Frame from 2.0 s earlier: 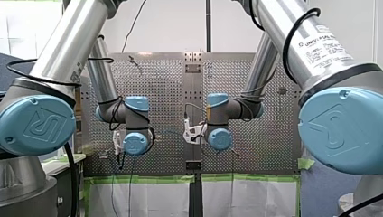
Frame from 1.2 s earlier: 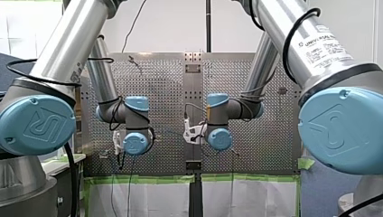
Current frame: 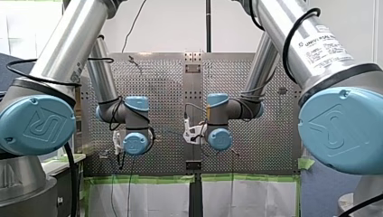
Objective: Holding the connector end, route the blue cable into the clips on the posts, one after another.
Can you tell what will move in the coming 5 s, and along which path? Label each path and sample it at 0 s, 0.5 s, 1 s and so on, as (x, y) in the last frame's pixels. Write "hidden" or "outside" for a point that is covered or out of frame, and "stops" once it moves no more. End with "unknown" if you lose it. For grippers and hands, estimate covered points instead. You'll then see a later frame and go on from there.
blue cable: (132, 165) (132, 165) (132, 165) (132, 166) (130, 170) (128, 171) (127, 170) (127, 165) (126, 160) (127, 151) (128, 139)
robot's left gripper: (151, 132) (151, 132) (151, 132) (151, 132) (149, 141) (149, 141) (149, 141) (150, 138) (146, 130) (141, 118) (144, 94)
robot's right gripper: (204, 129) (204, 129) (204, 129) (204, 129) (205, 142) (206, 147) (206, 147) (206, 142) (199, 128) (196, 111) (193, 83)

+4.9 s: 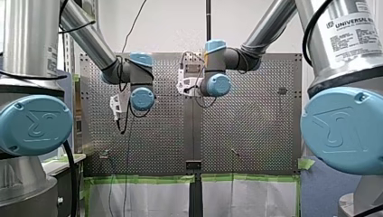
blue cable: (129, 141) (127, 131) (118, 124) (115, 121) (112, 119) (111, 118) (107, 120) (104, 121) (108, 121) (109, 120) (104, 121)
robot's left gripper: (145, 99) (141, 75) (133, 59) (129, 67) (124, 55) (122, 55) (123, 57) (122, 58) (123, 57) (123, 60) (121, 56)
robot's right gripper: (193, 89) (187, 81) (177, 77) (172, 65) (173, 52) (169, 54) (164, 56) (163, 63) (165, 63) (165, 61) (168, 67)

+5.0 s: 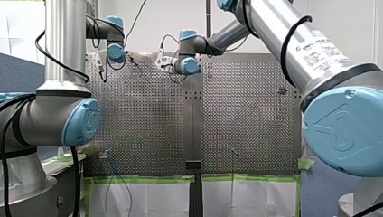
blue cable: (104, 121) (98, 123) (98, 122) (100, 121) (104, 121) (108, 121) (125, 122) (123, 121) (118, 120) (119, 120) (123, 120)
robot's left gripper: (121, 56) (121, 62) (121, 62) (122, 62) (124, 66) (125, 71) (123, 72) (124, 61) (123, 62) (125, 59) (128, 53)

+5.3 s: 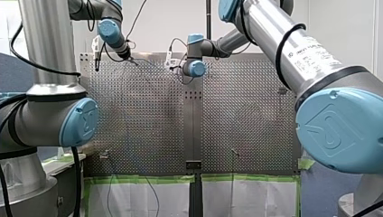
robot's left gripper: (128, 53) (127, 53) (130, 54) (140, 54) (143, 60) (143, 59) (142, 58) (141, 58) (143, 58) (151, 68) (155, 76)
robot's right gripper: (175, 68) (176, 68) (176, 69) (174, 67) (174, 67) (173, 68) (173, 68) (174, 68) (174, 68) (176, 74) (179, 84)

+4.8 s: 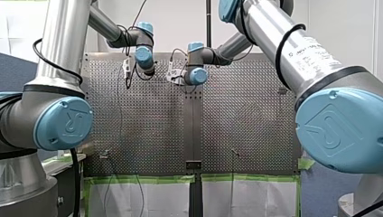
blue cable: (121, 119) (117, 118) (115, 117) (117, 116) (123, 114) (118, 111) (123, 108) (127, 109) (126, 110) (132, 111) (136, 111)
robot's left gripper: (152, 71) (161, 86) (164, 95) (170, 100) (177, 113) (180, 123) (180, 127) (180, 143) (188, 149) (197, 150) (202, 149)
robot's right gripper: (178, 80) (182, 91) (189, 102) (191, 110) (194, 119) (200, 128) (206, 136) (214, 140) (220, 147) (228, 154) (238, 156)

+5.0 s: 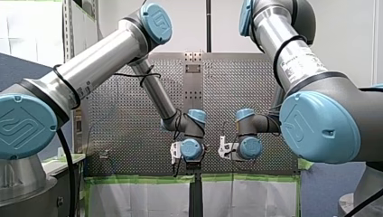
blue cable: (136, 111) (139, 112) (142, 112) (143, 112) (144, 113) (145, 113) (147, 114) (148, 114) (149, 114) stops
robot's left gripper: (202, 149) (204, 162) (214, 155) (215, 155) (224, 161) (228, 162) (228, 169) (233, 162) (232, 161) (234, 155) (230, 155)
robot's right gripper: (238, 156) (244, 156) (247, 161) (250, 155) (251, 155) (253, 154) (256, 155) (259, 152) (260, 151) (262, 157) (262, 154)

